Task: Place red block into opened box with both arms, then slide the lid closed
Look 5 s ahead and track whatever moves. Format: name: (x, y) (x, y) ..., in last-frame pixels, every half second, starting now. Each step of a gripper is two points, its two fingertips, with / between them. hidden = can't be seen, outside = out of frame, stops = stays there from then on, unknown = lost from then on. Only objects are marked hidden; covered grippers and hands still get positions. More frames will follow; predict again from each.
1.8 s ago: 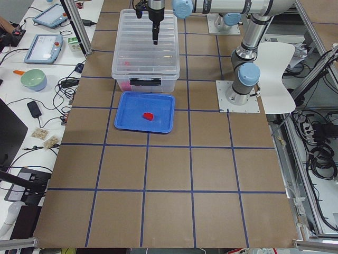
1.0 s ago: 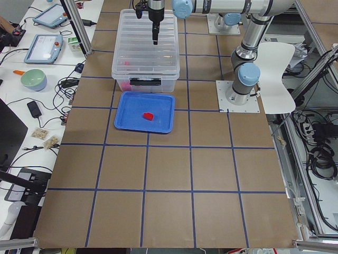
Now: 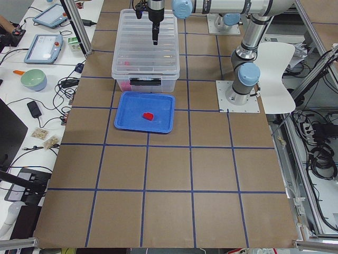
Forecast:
clear plastic box lid: (146, 42) (146, 42) (146, 42) (146, 39) (146, 36) (147, 30) (147, 27) (148, 23) (148, 20) stops
robot's left gripper: (156, 45)/(157, 35) (156, 45)/(157, 35) (156, 45)/(157, 35) (156, 45)/(157, 35) (156, 45)/(157, 35) (156, 45)/(157, 35) (154, 53)/(156, 42) (150, 79)/(153, 67) (143, 104)/(149, 91) (141, 114)/(147, 102) (142, 120)/(148, 108)
robot's right gripper: (155, 0)/outside (156, 9)/(158, 2) (157, 12)/(159, 5) (155, 10)/(157, 3) (154, 7)/(157, 0) (154, 2)/outside outside outside outside outside outside

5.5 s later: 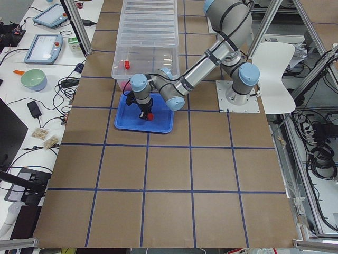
red block: (148, 116) (148, 99) (147, 83) (146, 66) (151, 66) (155, 69) (160, 74) hidden hidden hidden hidden
robot's left gripper: (146, 120)/(151, 111) (147, 118)/(149, 113) (144, 102)/(146, 97) (144, 72)/(146, 68) (149, 67)/(150, 63) (155, 73)/(156, 70) (160, 79)/(160, 75) (160, 81)/(161, 77) (156, 79)/(157, 70) (152, 65)/(154, 54) (154, 50)/(155, 40)

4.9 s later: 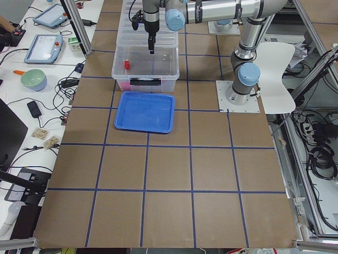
clear plastic box lid: (148, 20) (148, 20) (148, 20) (148, 20) (148, 20) (147, 21) (147, 23) (147, 25) (147, 29) (146, 34) (146, 38)
robot's left gripper: (153, 53)/(154, 43) (155, 48)/(157, 37) (155, 47)/(157, 36) (158, 46)/(160, 36) stops
robot's right gripper: outside outside outside outside outside outside outside outside (158, 3)/outside (158, 6)/outside (158, 9)/(158, 1)

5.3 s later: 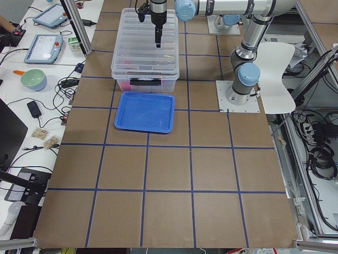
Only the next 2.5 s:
robot's right gripper: (158, 8)/outside outside outside stops

